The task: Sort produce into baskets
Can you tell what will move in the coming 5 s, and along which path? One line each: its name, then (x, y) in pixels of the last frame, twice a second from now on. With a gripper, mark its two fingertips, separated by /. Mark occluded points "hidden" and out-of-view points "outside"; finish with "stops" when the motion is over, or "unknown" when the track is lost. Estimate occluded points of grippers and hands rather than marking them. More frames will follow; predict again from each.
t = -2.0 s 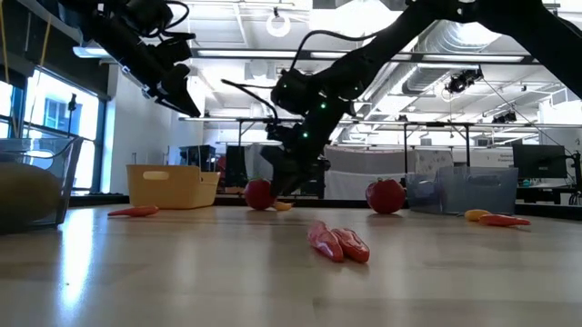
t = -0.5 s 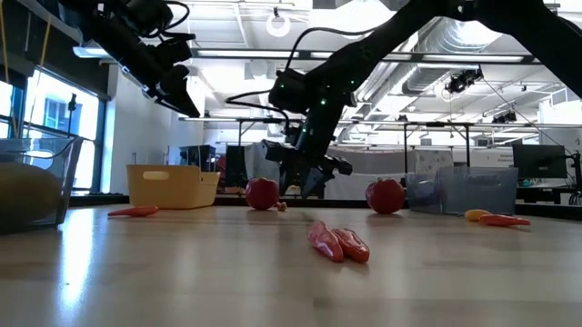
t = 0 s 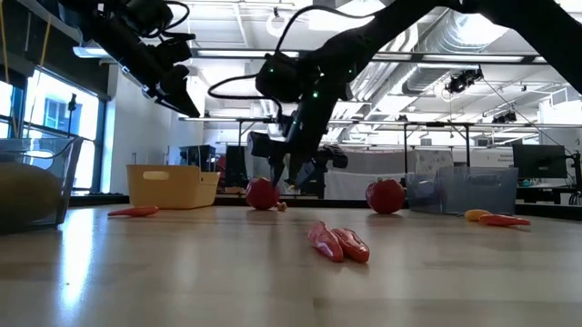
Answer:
small orange chili pepper: (280, 206) (280, 206) (282, 206) (283, 206) (284, 206) (285, 205) (288, 206) (285, 206) (243, 177) (214, 147) (197, 149)
robot's left gripper: (195, 114)/(199, 114) (195, 114)/(199, 114) (195, 114)/(199, 114) (194, 114)/(198, 115) (194, 114)/(198, 115) (194, 114)/(198, 115) (194, 114)/(198, 115) (193, 116)/(197, 116) (192, 117)/(196, 117) (197, 115)/(198, 115) (186, 88)/(186, 88)
robot's right gripper: (274, 186)/(295, 188) (274, 205)/(294, 205) (291, 210)/(296, 210) (284, 187)/(285, 187) (276, 205)/(293, 205) (281, 199)/(298, 200) (283, 204)/(301, 205) (290, 210)/(291, 210) (264, 189)/(265, 189) (216, 146)/(217, 146) (200, 146)/(200, 146)

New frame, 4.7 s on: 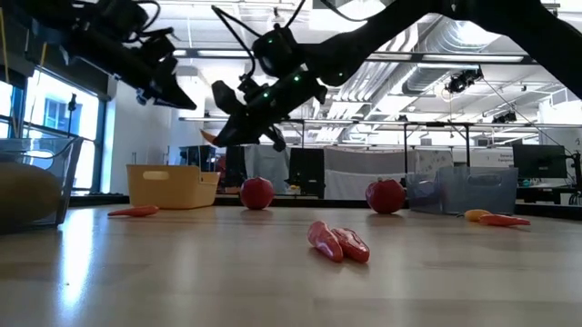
small orange chili pepper: (212, 139) (187, 155) hidden hidden hidden hidden hidden hidden hidden hidden hidden
slim red chili pepper: (503, 221) (503, 221) (503, 221) (503, 221) (503, 221) (503, 221) (503, 221) (503, 221) (496, 218) (437, 194) (299, 136)
robot's left gripper: (196, 107)/(196, 107) (182, 80)/(182, 80) (180, 81)/(180, 81) (180, 81)/(180, 81) (181, 80)/(181, 80) (182, 78)/(182, 78) (187, 85)/(187, 85) (191, 87)/(191, 87) (191, 87)/(191, 87) (193, 82)/(193, 82) (197, 68)/(197, 68)
robot's right gripper: (216, 144)/(216, 144) (191, 156)/(191, 156) (182, 163)/(194, 168) (190, 158)/(190, 158) (188, 157)/(188, 157) (245, 137)/(245, 137) (334, 127)/(334, 127) (488, 176)/(501, 173) (520, 227)/(535, 224) (450, 197)/(450, 198) (300, 151)/(300, 151)

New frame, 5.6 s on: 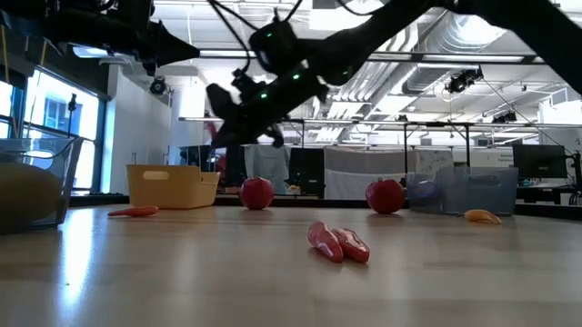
slim red chili pepper: (214, 134) (192, 147) hidden hidden hidden hidden hidden hidden hidden hidden hidden
robot's left gripper: (199, 53)/(199, 53) (199, 53)/(199, 53) (199, 53)/(199, 53) (199, 54)/(199, 54) (200, 60)/(200, 60) (203, 63)/(203, 63) (205, 85)/(205, 85) (261, 107)/(246, 102) (307, 187)/(290, 188) (320, 212)/(302, 216) (327, 217)/(309, 221)
robot's right gripper: (213, 145)/(213, 145) (188, 163)/(188, 163) (182, 160)/(194, 163) (190, 165)/(191, 165) (244, 162)/(244, 162) (315, 157)/(315, 157) (324, 163)/(324, 163) (329, 170)/(329, 170) (333, 174)/(333, 174) stops

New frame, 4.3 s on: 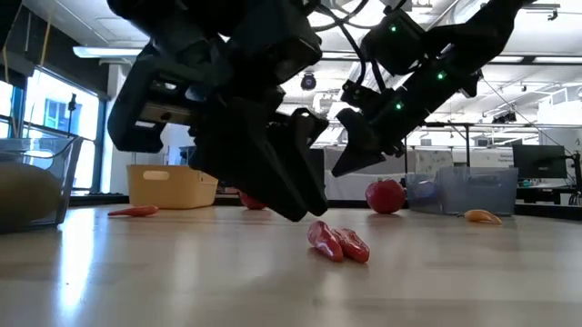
glossy red chili pepper: (325, 242) (325, 242) (325, 242) (307, 221) (290, 199) (266, 171) (222, 140) hidden hidden hidden hidden
wrinkled red chili pepper: (350, 244) (350, 244) (350, 244) (357, 244) (364, 244) (370, 244) stops
robot's left gripper: (317, 209)/(299, 213) (327, 219)/(309, 224) (327, 217)/(309, 221) (322, 246)/(303, 250) (309, 240)/(308, 240) (251, 170)/(251, 170) (210, 142)/(210, 142) (175, 163)/(175, 163) (174, 173)/(179, 173) (183, 133)/(186, 132) (159, 169)/(158, 165)

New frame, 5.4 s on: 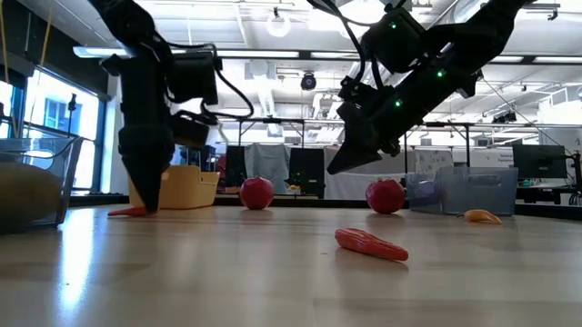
robot's left gripper: (155, 209)/(155, 209) (156, 210)/(155, 211) (172, 152)/(172, 152) (139, 178)/(124, 178) (137, 198)/(118, 200) (134, 213)/(124, 215) (149, 199)/(149, 200) (158, 199)/(143, 203) (151, 207)/(144, 209) (173, 156)/(172, 156) (187, 150)/(187, 150)

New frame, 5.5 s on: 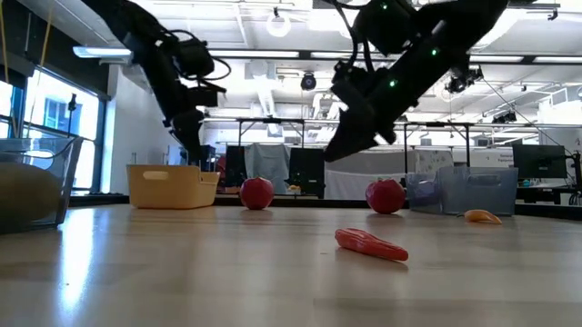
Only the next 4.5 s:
curved orange chili pepper: (482, 216) (482, 216) (482, 216) (482, 216) (482, 216) (481, 217) (480, 217) (356, 180) (247, 150) (211, 149)
robot's left gripper: (196, 155)/(199, 157) (215, 107)/(215, 106) (222, 86)/(222, 86) (221, 80)/(221, 79) (220, 84)/(219, 84) (215, 97)/(214, 97) (214, 97)/(214, 97) (211, 88)/(211, 88) (195, 78)/(195, 78) (190, 72)/(190, 72)
robot's right gripper: (325, 160)/(327, 161) (407, 167)/(418, 169) (463, 174)/(477, 177) (451, 191)/(466, 195) (471, 197)/(486, 193) (473, 209)/(486, 205) (477, 219)/(481, 217) (364, 193)/(364, 193) (240, 142)/(240, 142) (202, 145)/(202, 145)

